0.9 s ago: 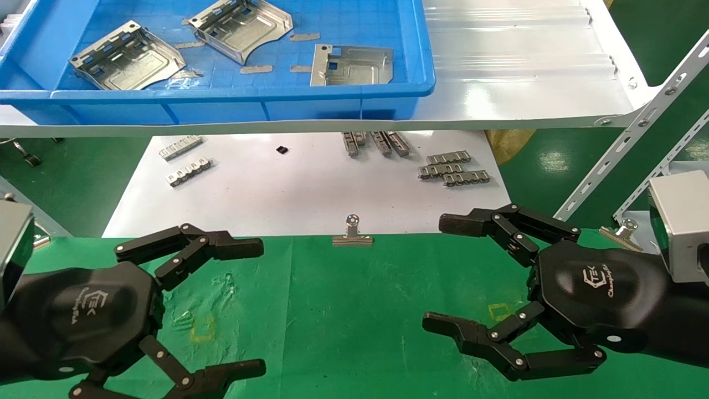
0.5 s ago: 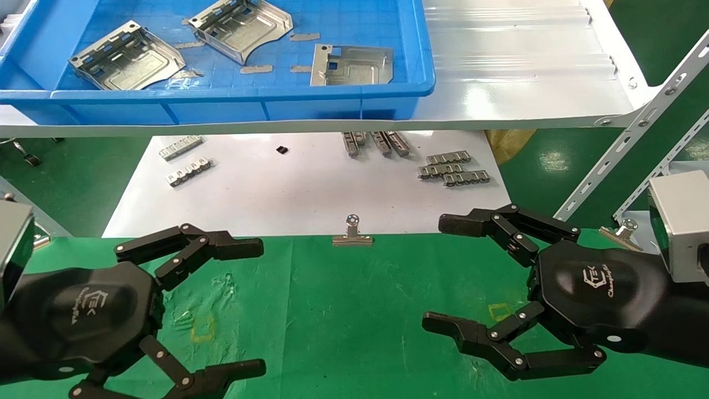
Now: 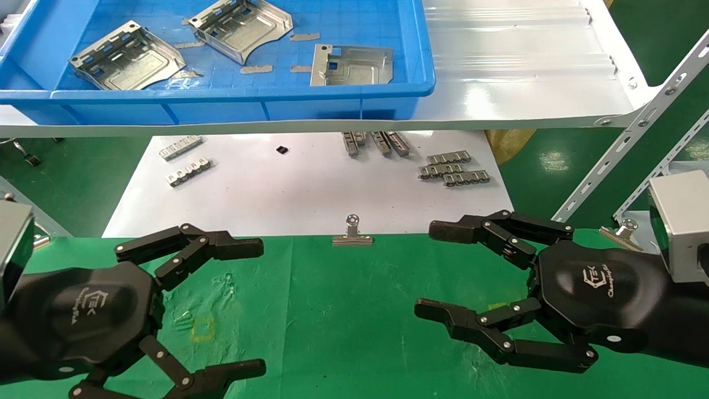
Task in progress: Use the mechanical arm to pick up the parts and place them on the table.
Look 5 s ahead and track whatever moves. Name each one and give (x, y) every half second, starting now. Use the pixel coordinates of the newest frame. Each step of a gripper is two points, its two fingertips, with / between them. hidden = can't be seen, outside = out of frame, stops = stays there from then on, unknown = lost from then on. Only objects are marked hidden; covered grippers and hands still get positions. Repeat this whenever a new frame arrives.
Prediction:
stamped silver metal bracket: (241, 27) (241, 27) (241, 27) (241, 27) (241, 27) (241, 26) (236, 25) (245, 26) (274, 69) (271, 150) (227, 298)
robot's left gripper: (262, 352)/(259, 253) (262, 352)/(259, 253) (263, 297)/(255, 209) (258, 60)/(228, 12) outside (242, 9)/outside (224, 3)/outside outside outside (245, 132)/(243, 121) (210, 288)/(211, 280)
robot's right gripper: (424, 305)/(431, 227) (416, 281)/(420, 244) (415, 266)/(416, 256) (415, 263)/(415, 258) (415, 264)/(416, 258) (415, 276)/(418, 247) (421, 299)/(428, 230) (429, 315)/(438, 221) stops

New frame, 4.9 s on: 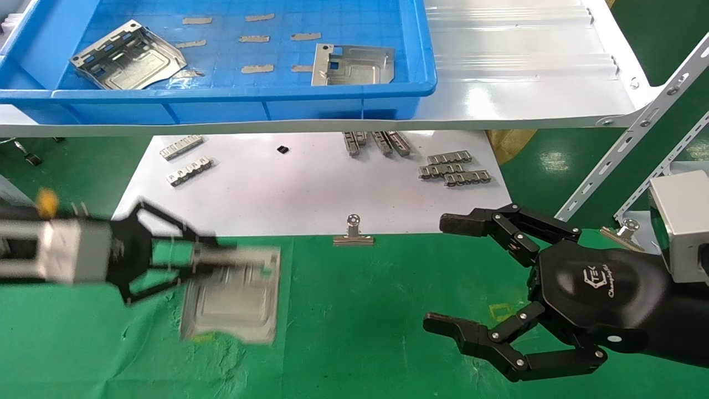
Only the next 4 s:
stamped silver metal bracket: (232, 294) (208, 318) (197, 329) (200, 326) stops
robot's left gripper: (217, 272)/(218, 264) (196, 299)/(197, 291) (198, 293)/(199, 283) (209, 284)/(209, 261) (212, 291)/(209, 247) (232, 294)/(226, 236) (249, 296)/(241, 231) (259, 311)/(252, 234) (262, 350)/(259, 252)

